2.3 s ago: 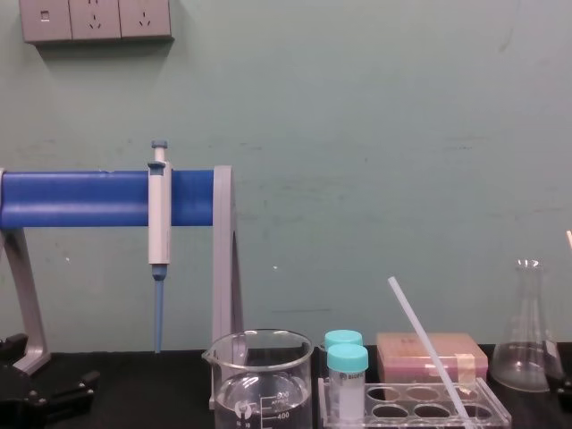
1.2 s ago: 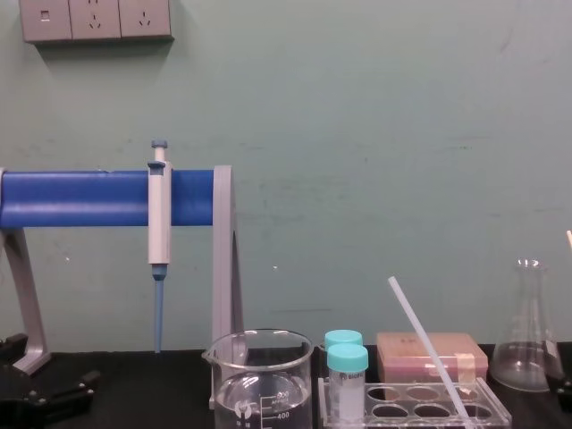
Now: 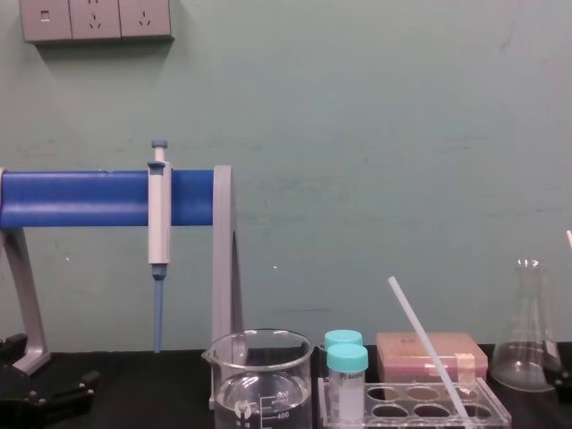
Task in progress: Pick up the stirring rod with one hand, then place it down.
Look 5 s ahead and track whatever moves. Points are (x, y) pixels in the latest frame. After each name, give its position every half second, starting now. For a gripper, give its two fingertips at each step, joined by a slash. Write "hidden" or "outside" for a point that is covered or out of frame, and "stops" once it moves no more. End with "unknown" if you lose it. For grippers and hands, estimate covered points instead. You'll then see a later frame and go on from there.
white stirring rod: (442, 374) (442, 374) (442, 374) (442, 374) (442, 374) (442, 374) (442, 374) (444, 373) (446, 373) (440, 345) (430, 260)
right black gripper: (548, 374)/(570, 335) (492, 328)/(547, 286) (446, 329)/(491, 292) (411, 319)/(450, 290) (387, 317)/(423, 302) (386, 320)/(421, 307) (386, 320)/(420, 307) (395, 318)/(417, 310) (403, 316)/(414, 312) (400, 284)/(412, 280) (396, 198)/(411, 193)

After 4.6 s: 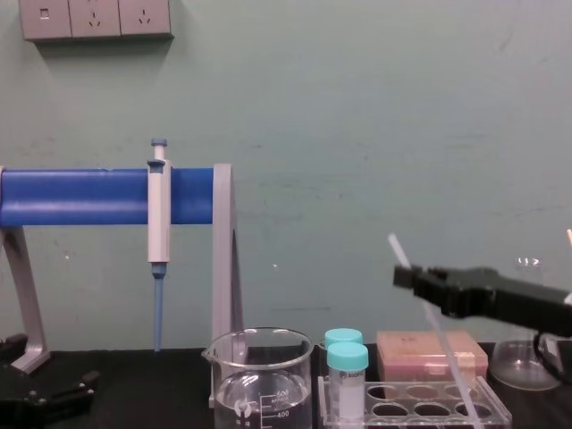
white stirring rod: (439, 338) (428, 240) (452, 247) (476, 253) (490, 257) stops
right black gripper: (399, 276)/(411, 273) (396, 179)/(411, 173) (425, 183)/(441, 177) (454, 186)/(472, 181) (471, 189)/(489, 185) stops

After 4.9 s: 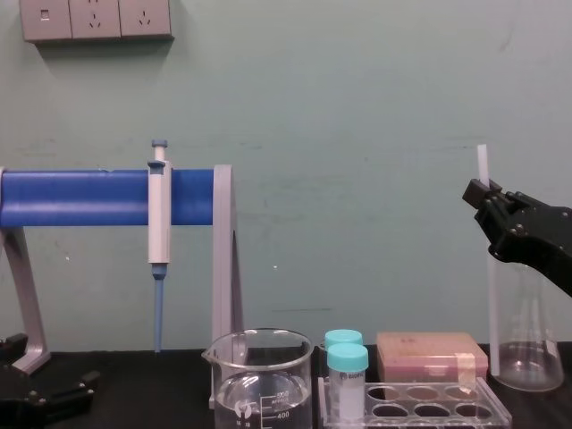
white stirring rod: (489, 260) (489, 260) (489, 260) (487, 261) (479, 274) (472, 288) (468, 307) (463, 330) (458, 345) (455, 353) (447, 369)
right black gripper: (469, 191)/(487, 188) (469, 191)/(487, 188) (469, 191)/(487, 188) (468, 191)/(486, 188) (461, 204)/(478, 200) (453, 216)/(470, 213) (448, 235)/(465, 232) (441, 260)/(458, 256) (434, 276)/(450, 273) (430, 285)/(445, 282) (421, 284)/(446, 279)

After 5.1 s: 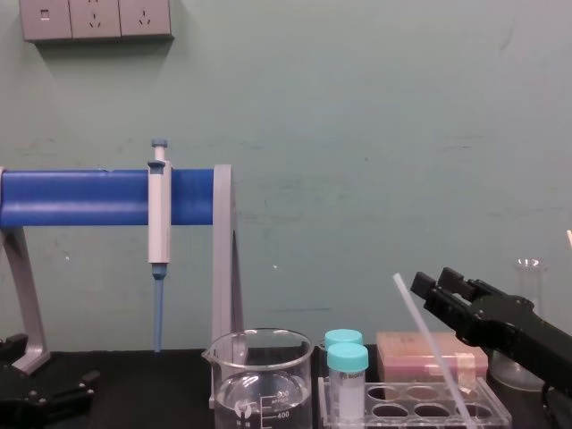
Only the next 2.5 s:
right black gripper: (418, 283)/(447, 278) (408, 286)/(456, 277) (417, 256)/(470, 246) (513, 203)/(570, 206) (550, 301)/(570, 290) (544, 312)/(570, 299)

